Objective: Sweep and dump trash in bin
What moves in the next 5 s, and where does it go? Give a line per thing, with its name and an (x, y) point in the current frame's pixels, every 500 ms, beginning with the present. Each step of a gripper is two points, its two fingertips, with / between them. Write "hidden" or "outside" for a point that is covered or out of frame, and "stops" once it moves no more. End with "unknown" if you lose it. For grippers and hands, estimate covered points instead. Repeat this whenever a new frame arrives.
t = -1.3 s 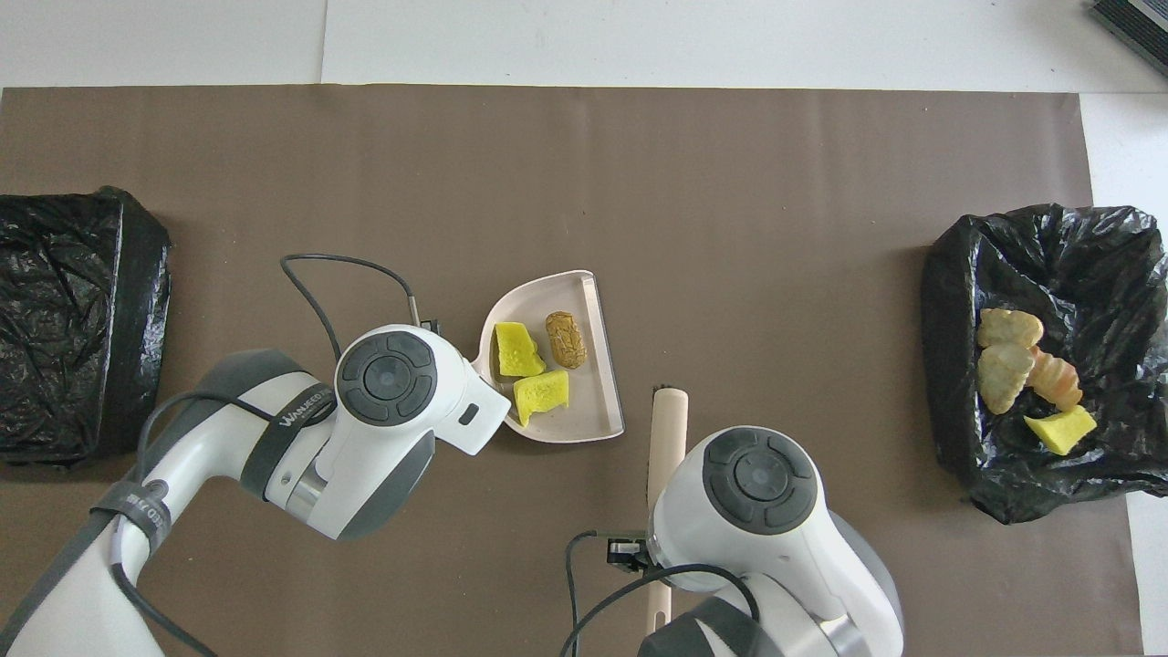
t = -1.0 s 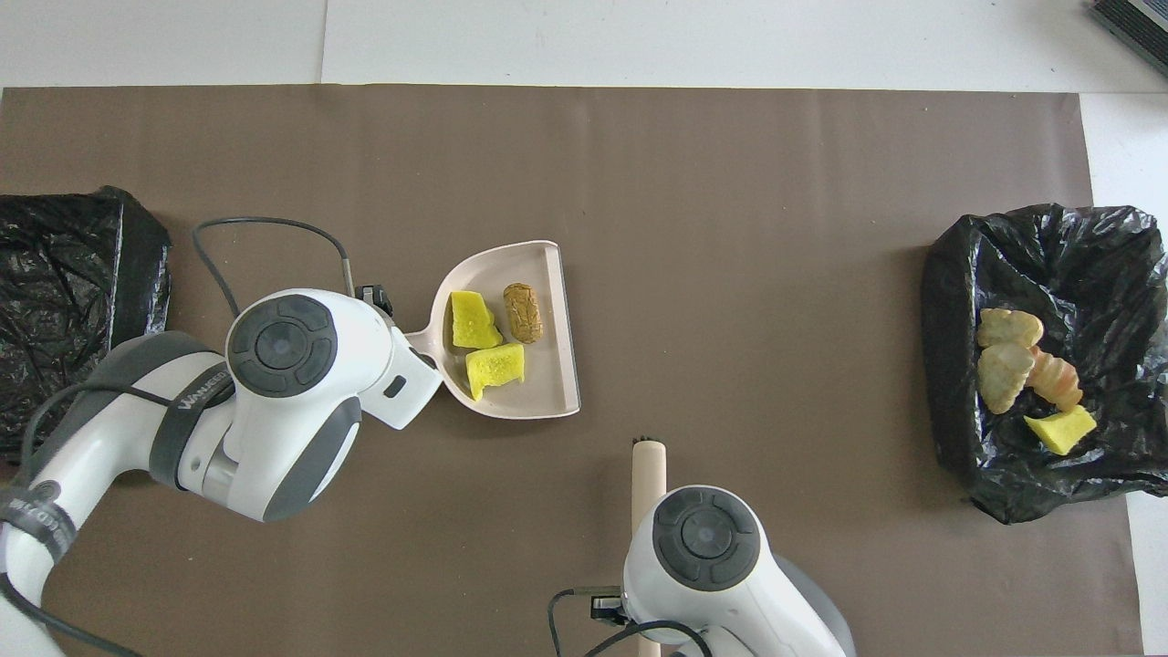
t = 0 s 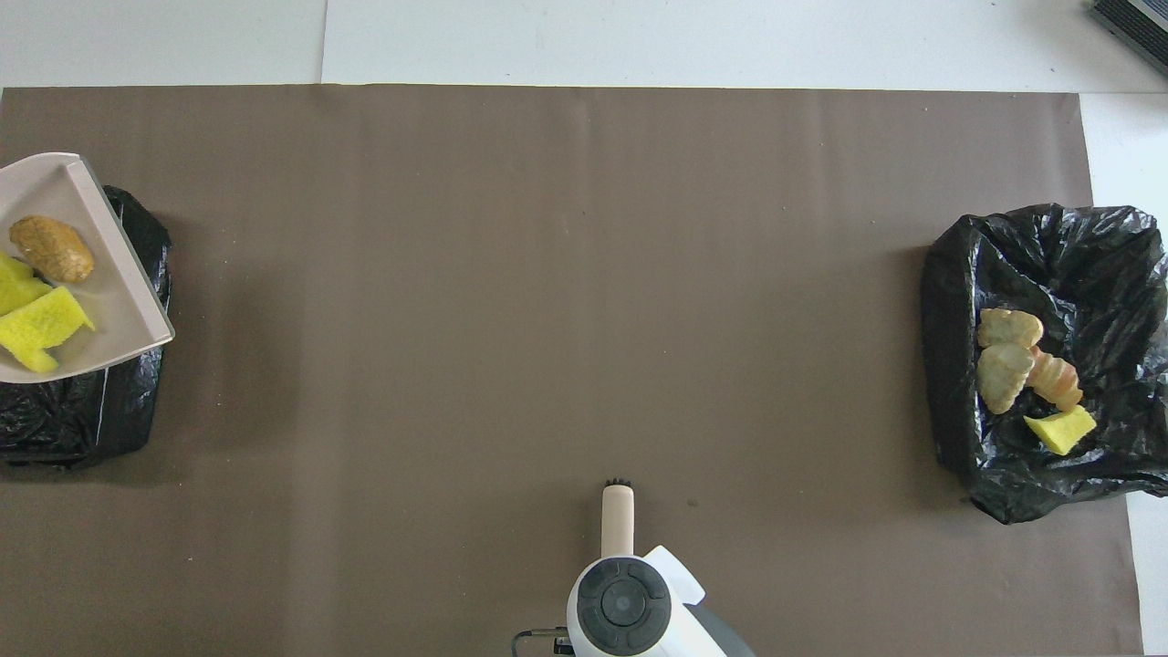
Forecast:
beige dustpan: (46, 274) (13, 321) hidden hidden hidden hidden hidden (175, 299) (372, 270) (523, 251) (587, 252)
brown nugget: (51, 246) hidden hidden (16, 321) (16, 321) (16, 321) (16, 321) hidden hidden (16, 321) (16, 321)
yellow sponge piece: (42, 327) hidden hidden hidden hidden (22, 396) (22, 396) (22, 396) hidden (22, 396) (22, 396)
robot's left gripper: outside outside outside outside outside outside outside (57, 381)/(34, 357) (317, 361)/(292, 346) (511, 335)/(485, 327) (587, 345)/(563, 341)
robot's right gripper: (625, 655)/(605, 654) (629, 649)/(599, 647) (636, 636)/(565, 635) (684, 544)/(605, 542) (787, 416)/(703, 418) (964, 351)/(876, 342) (1085, 345)/(995, 334) (1150, 342)/(1048, 333) (1126, 330)/(1024, 326) (1132, 326)/(1030, 321) (1138, 310)/(1036, 300)

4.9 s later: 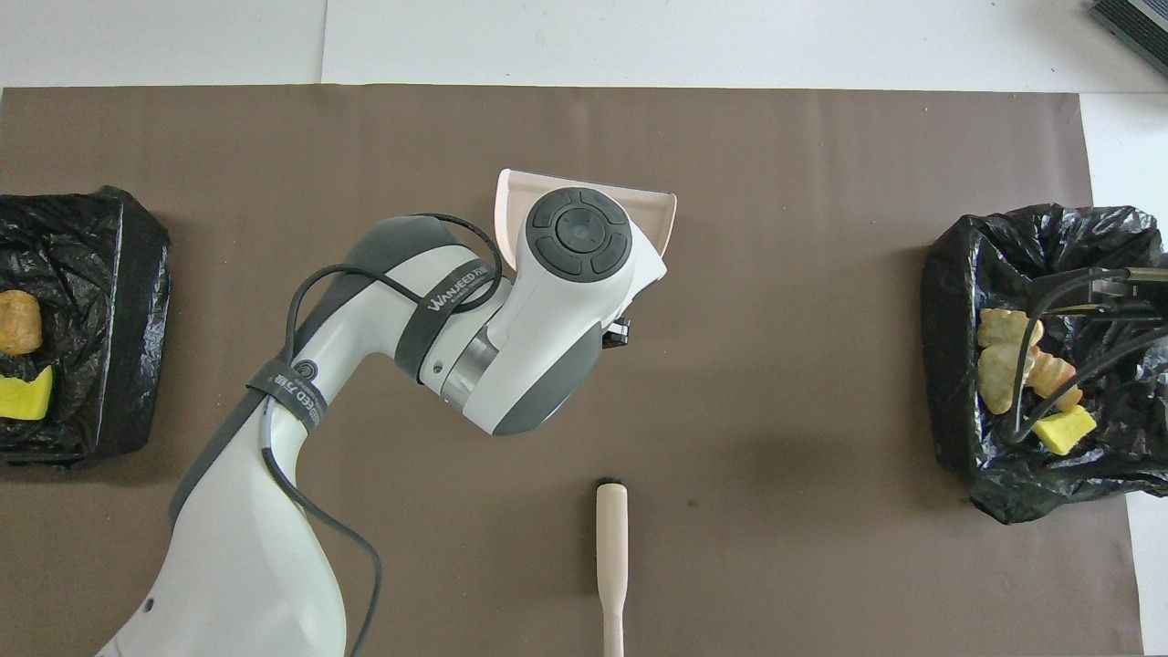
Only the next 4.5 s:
robot's left gripper: (574, 338)/(549, 334) (593, 339)/(569, 336) (596, 339)/(573, 338) (586, 322)/(547, 317) (525, 272)/(447, 258) (301, 274)/(201, 252) (199, 300)/(85, 279) (173, 287)/(59, 271) (142, 285)/(27, 273) (117, 289)/(3, 276)
robot's right gripper: (1134, 315)/(1033, 305) (1138, 307)/(1036, 298) outside/(1068, 302) stops

